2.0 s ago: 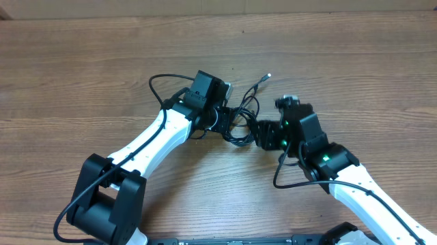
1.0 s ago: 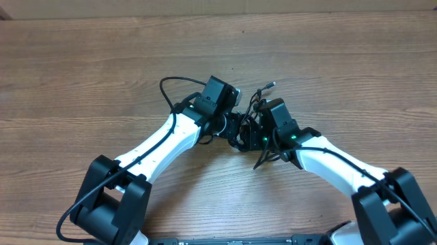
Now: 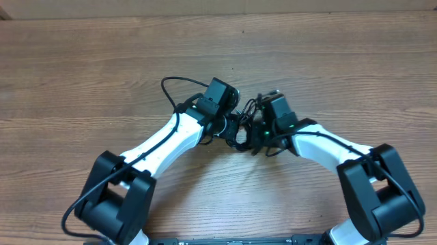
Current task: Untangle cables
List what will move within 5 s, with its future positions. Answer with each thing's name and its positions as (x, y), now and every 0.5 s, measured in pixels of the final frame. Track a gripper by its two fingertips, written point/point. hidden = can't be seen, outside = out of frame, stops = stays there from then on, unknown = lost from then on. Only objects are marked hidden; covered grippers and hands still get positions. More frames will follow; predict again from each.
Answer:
tangled black cable bundle: (246, 125) (239, 122) (239, 122) (237, 121) (236, 120) (238, 119) (241, 120) (245, 120) (249, 117) (251, 121) (248, 124)
robot's left gripper: (230, 127)/(230, 127) (223, 125)/(223, 125) (222, 125)/(223, 125) (220, 123)/(220, 123) (212, 120)/(230, 122) (222, 122)/(223, 122) (227, 126)/(228, 126) (229, 116)/(229, 116) (234, 120)/(234, 120) (237, 125)/(237, 125) (233, 123)/(233, 123)
robot's right gripper: (253, 136)/(253, 136) (261, 133)/(261, 133) (287, 124)/(287, 124) (299, 123)/(300, 123) (291, 125)/(298, 129) (287, 123)/(302, 131) (286, 120)/(304, 130) (270, 122)/(289, 129) (253, 119)/(269, 122) (259, 118)/(266, 118) (255, 129)/(255, 129)

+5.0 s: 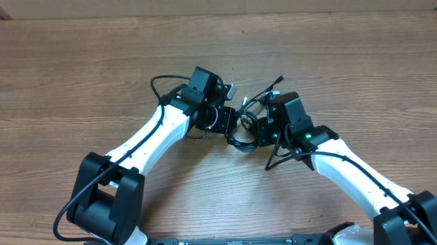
tangled black cable bundle: (248, 124) (246, 118) (245, 116) (244, 114) (233, 106) (221, 97) (223, 98) (228, 101) (229, 101) (231, 102) (234, 106)
robot's left gripper: (233, 123)/(233, 123) (233, 118)/(233, 118) (238, 108)/(239, 108) (238, 110)/(238, 110) (224, 107)/(224, 107) (206, 101)/(206, 101) (201, 104)/(202, 103) (214, 110)/(214, 110) (218, 111)/(218, 111) (221, 114)/(221, 114) (226, 117)/(226, 117)
robot's right gripper: (255, 129)/(255, 129) (249, 122)/(249, 122) (245, 122)/(245, 122) (244, 124)/(244, 124) (248, 118)/(249, 117) (254, 117)/(263, 118) (233, 125)/(244, 120) (230, 110)/(246, 103) (240, 107)/(259, 98) (241, 104)/(258, 97) (251, 103)/(253, 102)

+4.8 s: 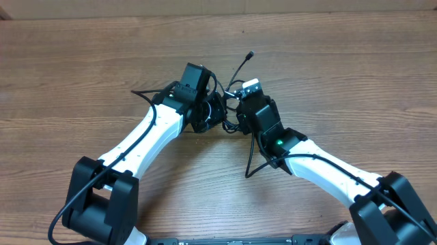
tangled black cable bundle: (234, 104) (234, 109) (243, 113) (244, 111) (240, 105) (235, 99) (242, 102) (249, 105) stops
robot's left gripper: (224, 116)/(224, 116) (223, 117)/(223, 117) (230, 115)/(230, 115) (217, 108)/(217, 108) (210, 107)/(211, 107) (220, 101)/(220, 101) (233, 99)/(234, 99) (244, 104)/(244, 104) (248, 108)/(248, 108) (241, 104)/(241, 104) (236, 102)/(237, 102)
robot's right gripper: (246, 103)/(259, 98) (248, 112)/(249, 112) (245, 120)/(245, 120) (247, 117)/(250, 116) (255, 114)/(266, 115) (238, 117)/(252, 112) (245, 111)/(256, 110) (253, 108)/(265, 108) (260, 112)/(263, 112) (261, 118)/(261, 118) (252, 114)/(252, 114)

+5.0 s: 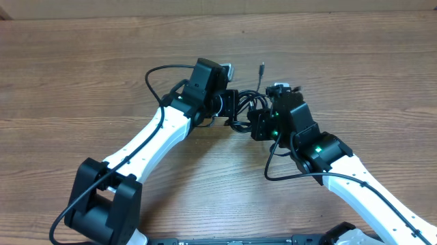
tangled black cable bundle: (248, 108) (244, 106) (248, 109) (225, 107) (221, 106) (221, 106) (220, 106) (220, 106) (220, 107) (221, 108) (224, 109)
robot's left gripper: (236, 102)/(237, 102) (230, 100)/(231, 100) (232, 103)/(232, 103) (213, 95)/(214, 95) (208, 96)/(220, 92) (192, 129)/(210, 119) (187, 116)/(206, 102) (187, 117)/(208, 111) (194, 113)/(205, 110) (200, 112)/(200, 112) (205, 111)/(205, 111)
robot's right gripper: (252, 114)/(252, 114) (246, 113)/(247, 113) (259, 119)/(261, 119) (256, 122)/(256, 122) (251, 121)/(260, 124) (253, 123)/(264, 126) (254, 128)/(265, 131) (254, 130)/(265, 133) (253, 131)/(264, 134) (253, 131)/(264, 134) (233, 129)/(244, 132)

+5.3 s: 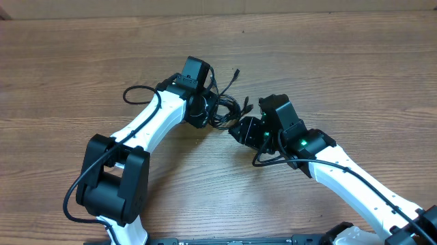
robot's left gripper: (212, 112)/(212, 112) (223, 113)/(223, 113) (224, 114)/(224, 113) (228, 115)/(228, 114) (234, 115)/(234, 115) (237, 115)/(237, 114) (219, 119)/(231, 104) (200, 117)/(225, 109) (201, 119)/(220, 112) (211, 117)/(211, 117) (216, 121)/(216, 121)
robot's right gripper: (233, 130)/(243, 135) (235, 125)/(246, 131) (235, 126)/(245, 130) (242, 123)/(251, 129) (245, 124)/(253, 130) (247, 122)/(258, 131) (246, 119)/(260, 131) (245, 118)/(261, 132) (245, 117)/(261, 132) (244, 117)/(261, 132) (233, 123)/(253, 135)

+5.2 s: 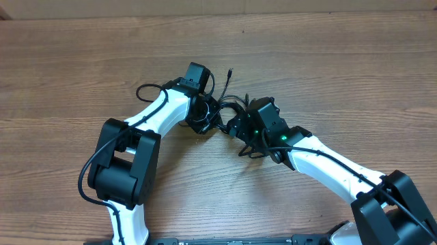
tangled black cable bundle: (231, 112) (232, 111) (233, 110) (234, 110) (237, 108) (241, 108) (238, 103) (245, 103) stops
robot's left gripper: (219, 123)/(219, 123) (226, 124)/(226, 124) (226, 123)/(226, 122) (230, 118)/(230, 118) (237, 114)/(237, 114) (236, 114)/(236, 114) (232, 108)/(232, 108) (240, 112)/(240, 112) (239, 112)/(239, 112) (240, 109)/(240, 109) (246, 103)/(246, 103)
robot's right gripper: (232, 124)/(252, 136) (238, 127)/(255, 138) (239, 126)/(256, 137) (244, 127)/(259, 140) (251, 124)/(263, 139) (265, 116)/(280, 128) (255, 118)/(274, 125) (260, 116)/(281, 122) stops

